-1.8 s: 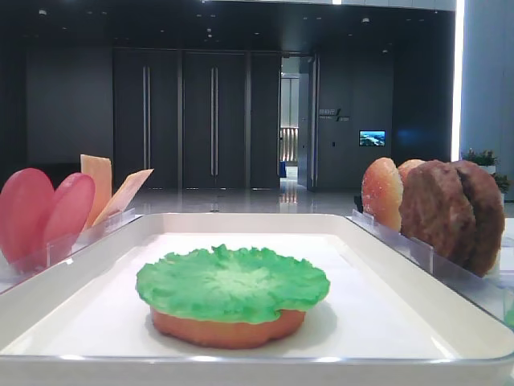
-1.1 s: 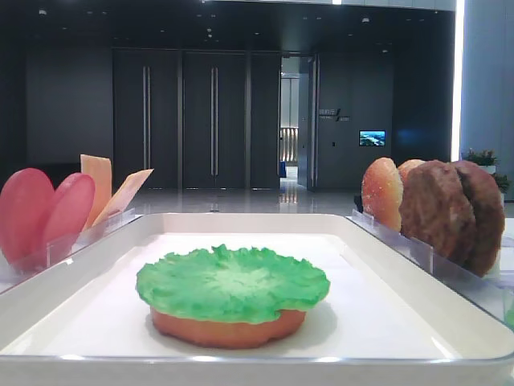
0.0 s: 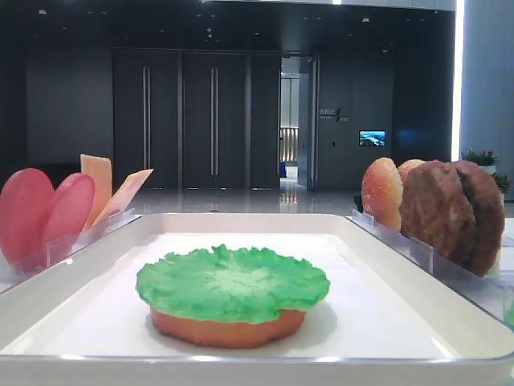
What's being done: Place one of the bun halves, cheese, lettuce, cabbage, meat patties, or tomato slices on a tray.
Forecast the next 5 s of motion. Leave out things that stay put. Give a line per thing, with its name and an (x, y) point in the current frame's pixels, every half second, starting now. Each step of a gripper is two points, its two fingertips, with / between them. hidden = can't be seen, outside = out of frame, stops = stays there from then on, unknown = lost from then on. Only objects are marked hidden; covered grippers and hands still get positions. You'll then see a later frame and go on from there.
robot's left gripper: outside outside outside outside outside outside/(54, 85) (30, 119)/(90, 124) (39, 150)/(98, 155) (49, 180)/(108, 185) (54, 202)/(109, 208) (68, 203)/(93, 206)

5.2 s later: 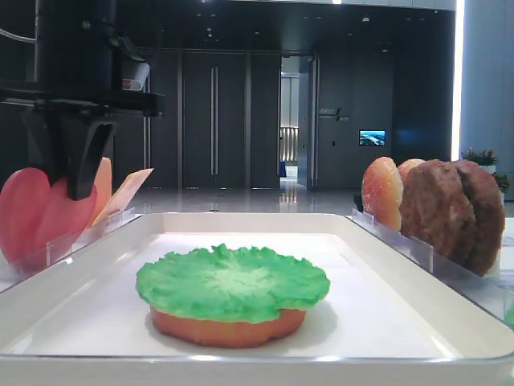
red tomato slice: (64, 220) (53, 220) (52, 173) (100, 128) (150, 109) (202, 130) (247, 154) (252, 191) (252, 223) (252, 237) (251, 244)
robot's left gripper: (67, 203)/(78, 205) (52, 202)/(58, 203) (51, 155)/(57, 157) (99, 118)/(106, 118) (141, 56)/(147, 53) (225, 58)/(230, 52) (217, 135)/(223, 127) (231, 169)/(236, 163) (231, 200)/(236, 194) (231, 214)/(236, 209) (228, 232)/(237, 222)

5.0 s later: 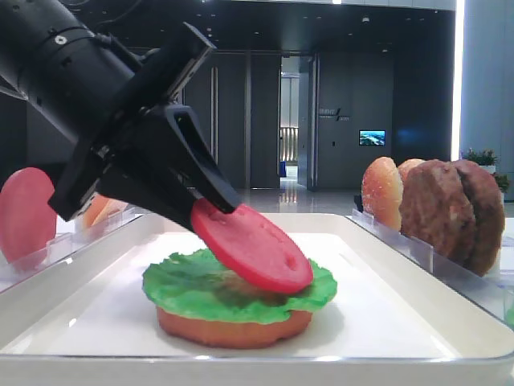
red tomato slice: (251, 244) (237, 274) stops
robot's left gripper: (225, 235)/(239, 220) (161, 249)/(232, 184) (80, 195)/(145, 160) outside outside outside outside outside outside outside outside

